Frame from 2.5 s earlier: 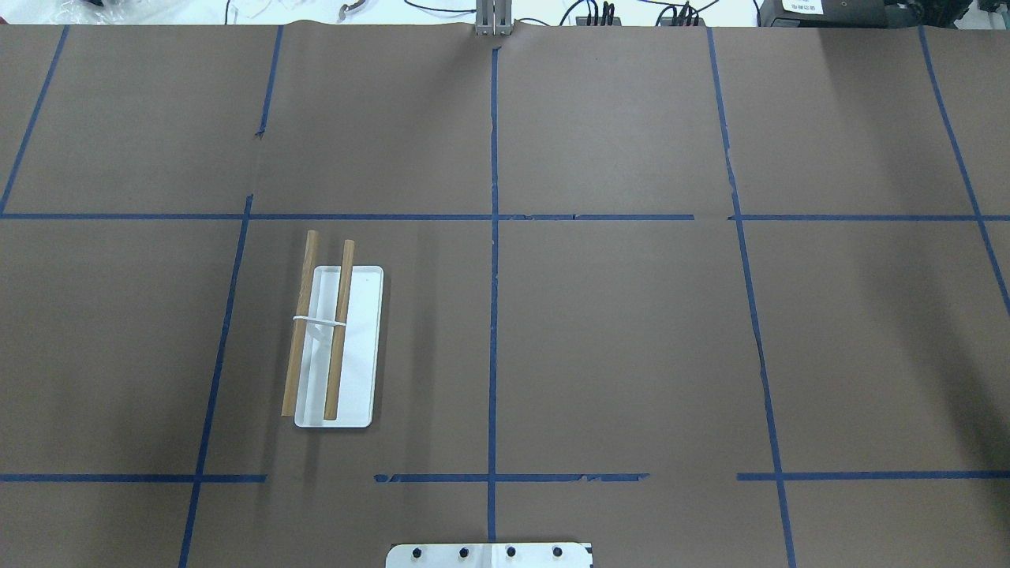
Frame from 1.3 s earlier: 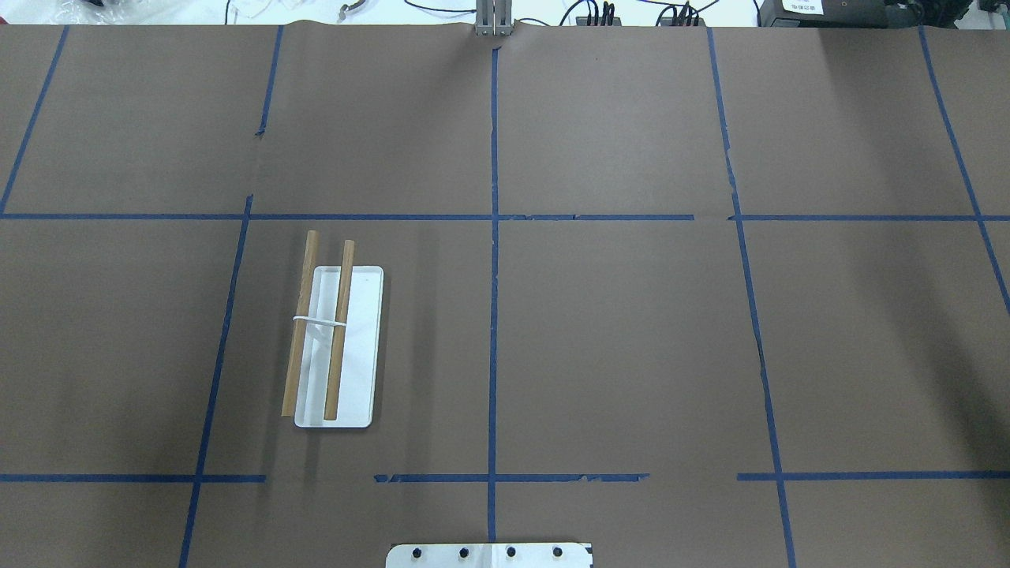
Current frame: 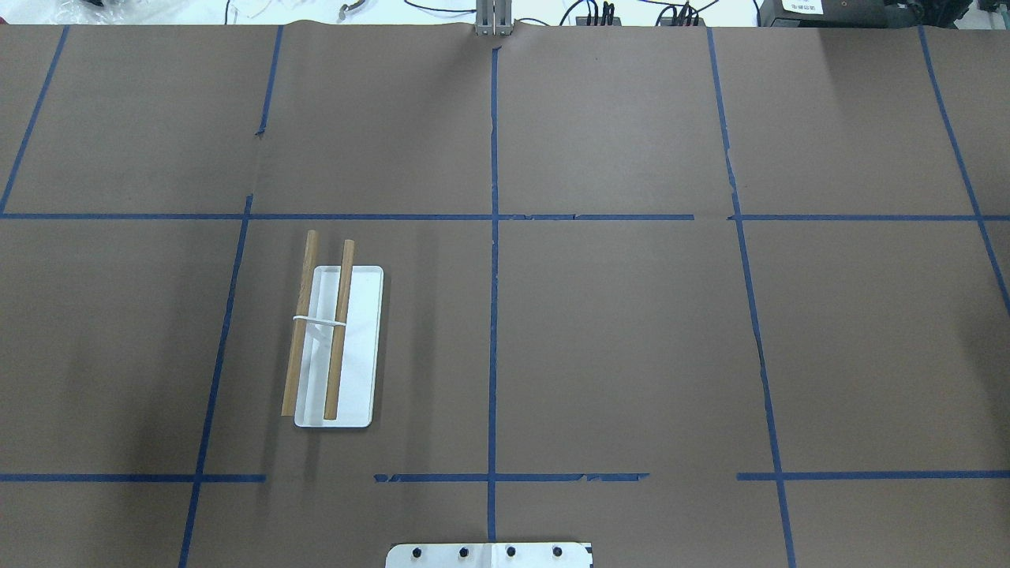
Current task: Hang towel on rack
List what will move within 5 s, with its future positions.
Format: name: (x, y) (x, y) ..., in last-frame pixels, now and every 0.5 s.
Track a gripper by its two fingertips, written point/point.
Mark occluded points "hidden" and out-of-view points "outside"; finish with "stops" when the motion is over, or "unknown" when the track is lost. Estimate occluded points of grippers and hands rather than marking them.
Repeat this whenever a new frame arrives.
purple towel: hidden hidden hidden hidden hidden hidden hidden (773, 257) (653, 252) (562, 262) (529, 278)
robot's left gripper: outside outside outside outside outside outside outside/(30, 205) (216, 194)/(257, 174) (371, 239)/(418, 195) (446, 256)/(489, 193) (490, 248)/(527, 175)
robot's right gripper: outside outside outside outside outside outside outside (923, 194)/(925, 195) (692, 178)/(694, 179) (571, 197)/(573, 198) (528, 210)/(530, 211)

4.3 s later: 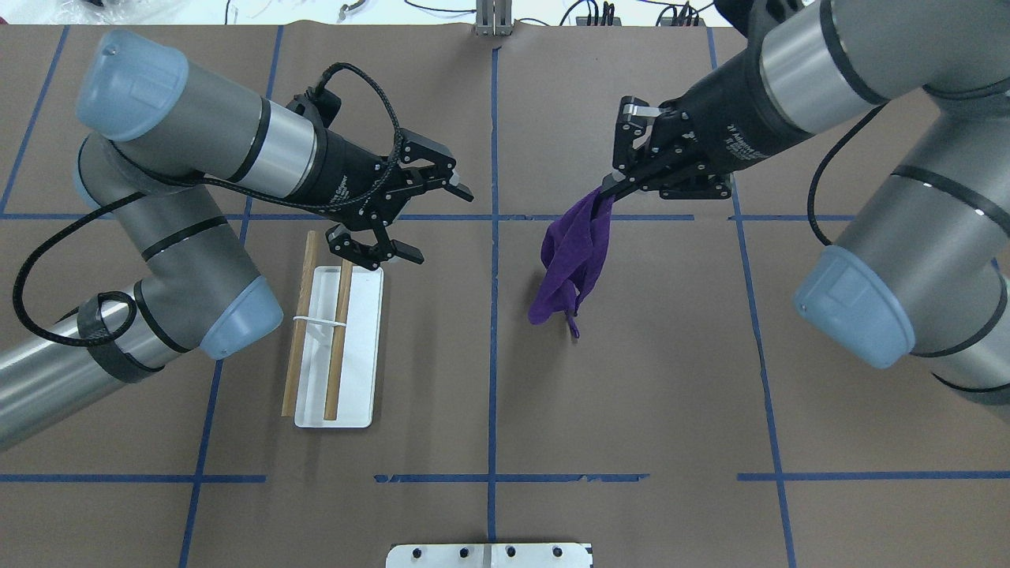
purple towel: (573, 257) (539, 273) (516, 281) (517, 273) (514, 269) (459, 287) (345, 326) (343, 323) (341, 319) stops
robot's left gripper: (431, 256)/(476, 197) (476, 249)/(514, 178) (505, 253)/(538, 184) (527, 229)/(530, 222) (524, 228)/(525, 226) (466, 259)/(467, 258) (324, 306)/(325, 306) (242, 287)/(242, 287) (227, 290)/(227, 291) (180, 299)/(197, 312) (119, 252)/(154, 267)
robot's right gripper: (596, 191)/(598, 192) (538, 207)/(540, 208) (515, 209)/(517, 210) (512, 207)/(514, 208) (513, 200)/(533, 211) (595, 180)/(659, 220) (655, 168)/(723, 209) (658, 168)/(726, 208) (676, 163)/(743, 202) (751, 177)/(816, 203) (885, 194)/(951, 201)

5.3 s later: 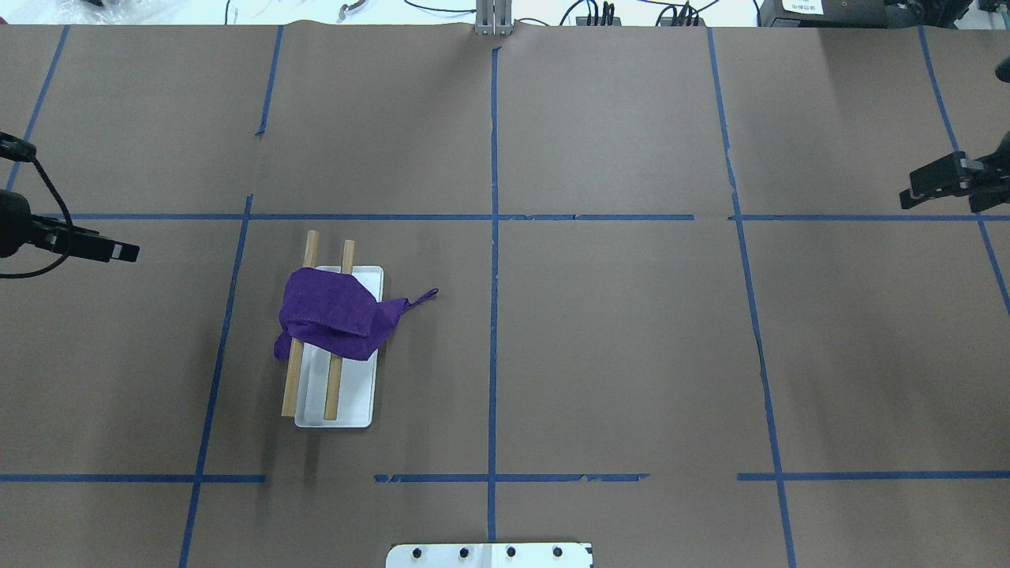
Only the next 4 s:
robot's left gripper: (45, 222)/(87, 241) outside outside outside outside outside outside stops
robot's right gripper: (979, 209)/outside outside outside outside outside outside outside outside outside

